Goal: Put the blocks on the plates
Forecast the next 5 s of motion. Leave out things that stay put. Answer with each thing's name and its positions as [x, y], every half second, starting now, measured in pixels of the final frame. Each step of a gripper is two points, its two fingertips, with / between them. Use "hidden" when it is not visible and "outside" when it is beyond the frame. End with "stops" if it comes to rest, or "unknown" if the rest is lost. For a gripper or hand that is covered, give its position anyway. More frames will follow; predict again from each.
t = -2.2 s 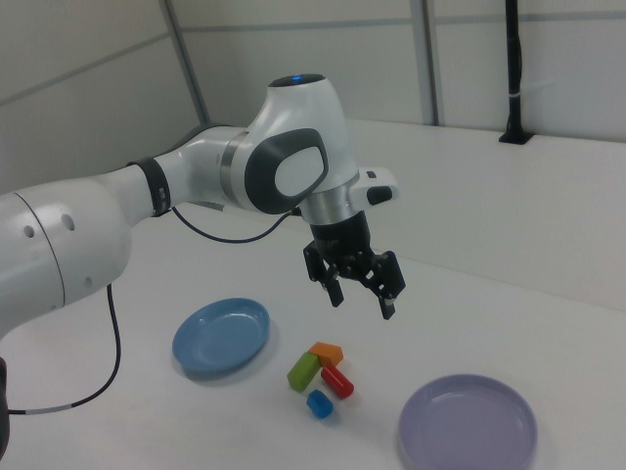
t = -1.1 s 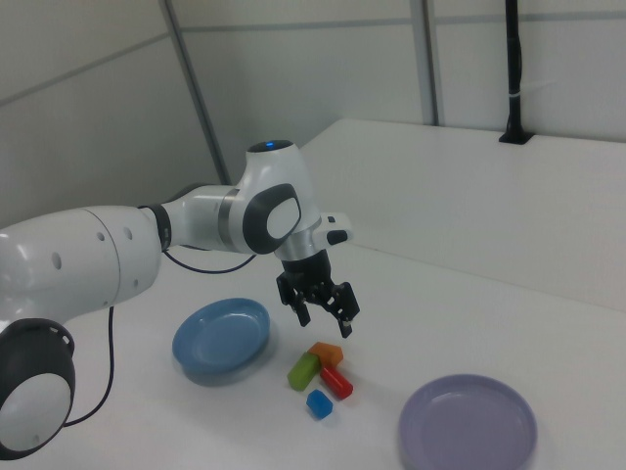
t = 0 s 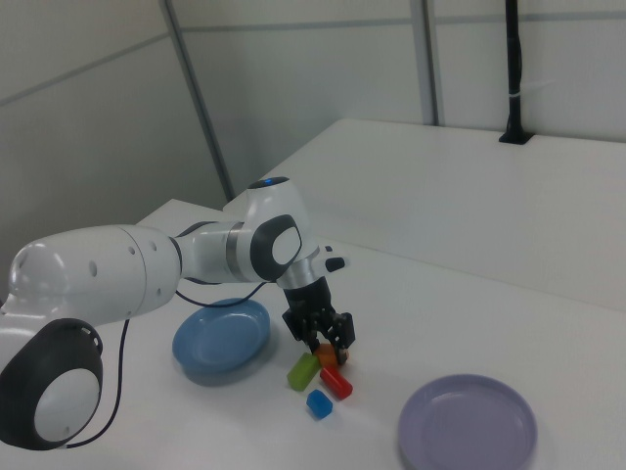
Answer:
orange block: [329, 355] [291, 344] [254, 333] [217, 321] [223, 330] [230, 338] stops
green block: [303, 371] [303, 371] [303, 371] [303, 371] [303, 371] [303, 371] [303, 371] [303, 371] [303, 371] [287, 349] [260, 309]
gripper: [343, 363]/[321, 359] [336, 341]/[315, 336] [279, 309]/[258, 305] [233, 328]/[211, 326] [242, 336]/[216, 335] [268, 310]/[232, 308] [301, 341]/[265, 336] [310, 372]/[277, 368] [309, 384]/[281, 381] [302, 375]/[288, 374] [266, 324]/[252, 324]

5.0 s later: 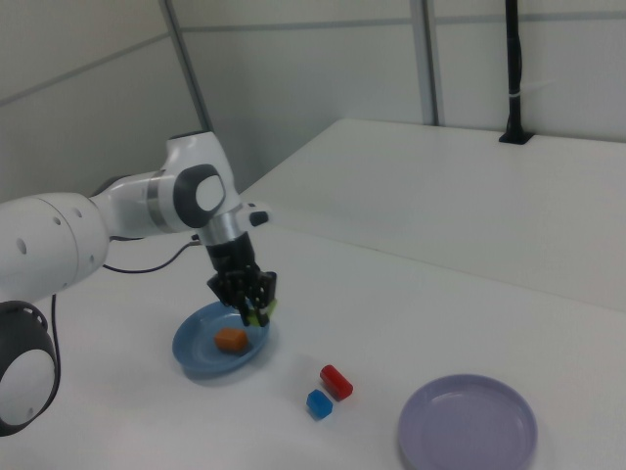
green block: [260, 309] [257, 316] [253, 322] stops
red cylinder block: [336, 382] [336, 382] [336, 382] [336, 382] [336, 382] [336, 382] [336, 382] [336, 383] [337, 382] [340, 380] [364, 385]
gripper: [266, 324]/[252, 324] [255, 321]/[241, 320] [261, 316]/[239, 314] [306, 322]/[273, 315] [342, 358]/[317, 342] [346, 381]/[321, 358] [345, 381]/[319, 355] [352, 385]/[324, 360] [350, 393]/[322, 369] [346, 400]/[326, 383] [362, 371]/[342, 354]

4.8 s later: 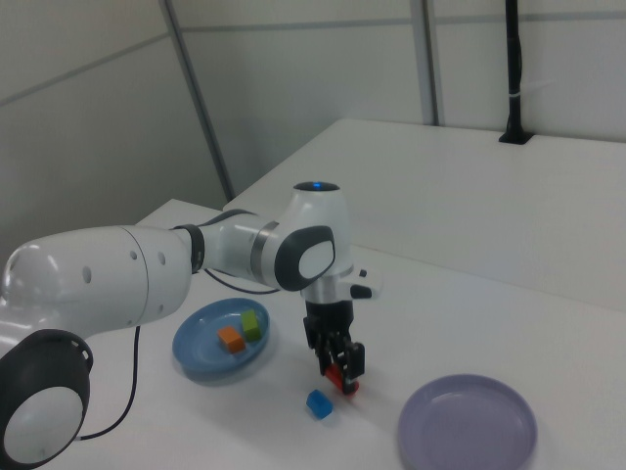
red cylinder block: [341, 379] [394, 394] [446, 409] [459, 413] [461, 413] stops
blue cube: [320, 404] [320, 404] [320, 404] [320, 404] [320, 404] [320, 404] [319, 404] [317, 402] [341, 403] [400, 407] [447, 413]
gripper: [349, 392]/[328, 376] [406, 388]/[384, 366] [469, 429]/[445, 404] [477, 424]/[442, 389] [417, 396]/[386, 364] [352, 400]/[322, 374] [333, 411]/[303, 387] [322, 412]/[304, 398] [330, 396]/[317, 386] [403, 399]/[389, 386] [458, 427]/[437, 407]

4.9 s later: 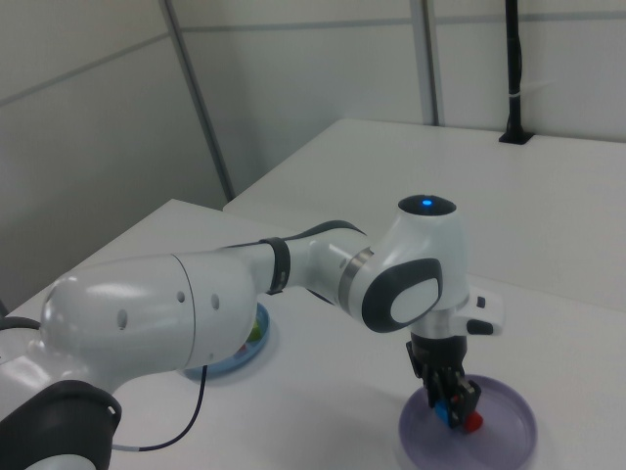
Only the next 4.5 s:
red cylinder block: [463, 412] [469, 408] [476, 404] stops
blue cube: [447, 411] [446, 418] [445, 424] stops
gripper: [454, 422]/[438, 406] [462, 419]/[437, 395] [442, 348]/[405, 316] [401, 309]/[364, 280] [366, 318]/[330, 293] [329, 335]/[293, 310] [317, 311]/[280, 289] [323, 299]/[285, 277] [326, 297]/[287, 277] [333, 293]/[293, 274]

